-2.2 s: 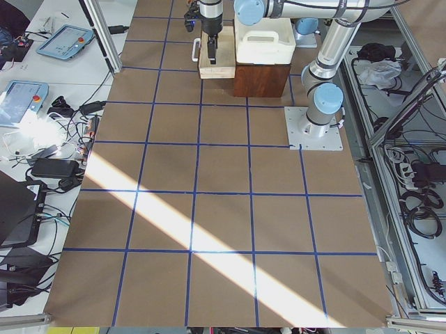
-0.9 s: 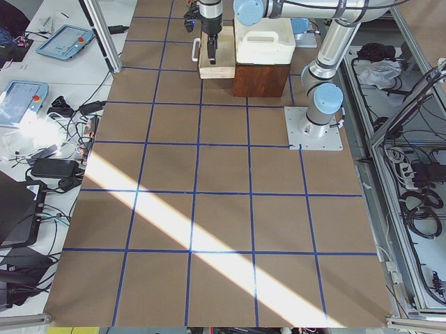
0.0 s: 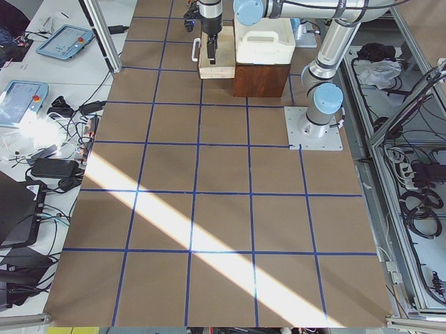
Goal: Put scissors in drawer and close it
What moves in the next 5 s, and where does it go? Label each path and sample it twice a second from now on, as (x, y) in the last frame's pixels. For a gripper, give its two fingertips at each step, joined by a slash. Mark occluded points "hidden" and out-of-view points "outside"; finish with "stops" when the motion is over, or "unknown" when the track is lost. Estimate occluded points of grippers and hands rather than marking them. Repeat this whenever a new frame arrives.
robot's right gripper: outside (194, 0)/outside (194, 5)/(183, 3) (194, 6)/(184, 5) (194, 4)/(185, 3) (192, 4)/(186, 3) (193, 5)/(185, 4) (193, 5)/(185, 5) (191, 5)/(187, 5) (190, 2)/(185, 1) outside

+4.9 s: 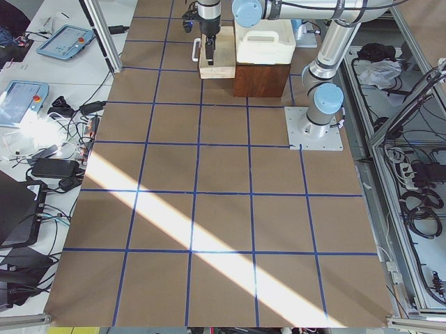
robot's right gripper: outside outside (190, 3)/(185, 3) (199, 22)/(193, 21) (207, 35)/(201, 35) (214, 44)/(208, 44) (217, 48)/(211, 48) (218, 50)/(212, 50) (219, 52)/(213, 52) stops

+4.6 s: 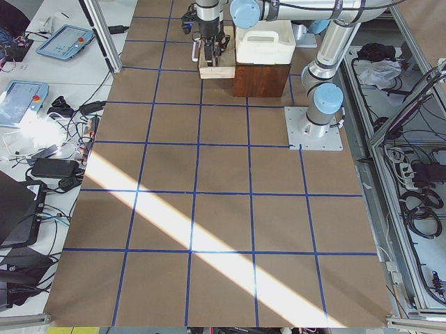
robot's left gripper: (210, 67)/(212, 52) (210, 67)/(212, 52) (210, 67)/(212, 53) (210, 67)/(212, 53) (210, 67)/(212, 52) (208, 66)/(210, 51) (207, 67)/(209, 52) (203, 68)/(205, 53) (199, 69)/(199, 54) (186, 63)/(185, 48) (176, 62)/(174, 48)
robot's right gripper: (220, 53)/(214, 53) (222, 53)/(213, 53) (220, 39)/(203, 38) (211, 10)/(194, 7) outside outside outside stops

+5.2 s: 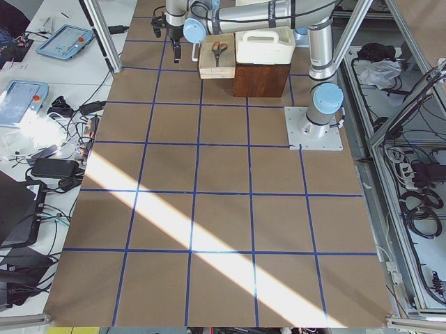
wooden drawer with white handle: (217, 53) (217, 53) (217, 53) (218, 53) (220, 53) (222, 53) (228, 53) (234, 53) (241, 52) (247, 52) (248, 52)
robot's left gripper: (176, 63)/(173, 50) (179, 67)/(175, 55) (184, 71)/(181, 59) (190, 70)/(187, 58) (195, 68)/(192, 56) (199, 66)/(195, 55) (204, 65)/(201, 55) (210, 66)/(207, 56) (217, 64)/(213, 55) (224, 62)/(221, 54) (228, 61)/(224, 54)

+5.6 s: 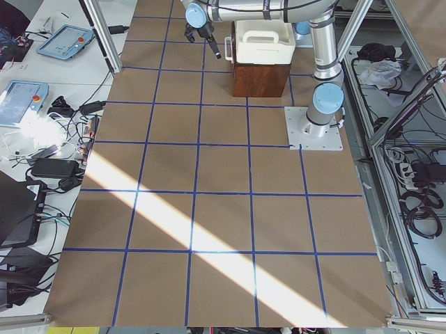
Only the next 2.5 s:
robot's left gripper: (219, 58)/(215, 49) (191, 57)/(188, 44) (181, 59)/(182, 46) (189, 56)/(190, 43) (200, 59)/(200, 45) (202, 60)/(202, 46)

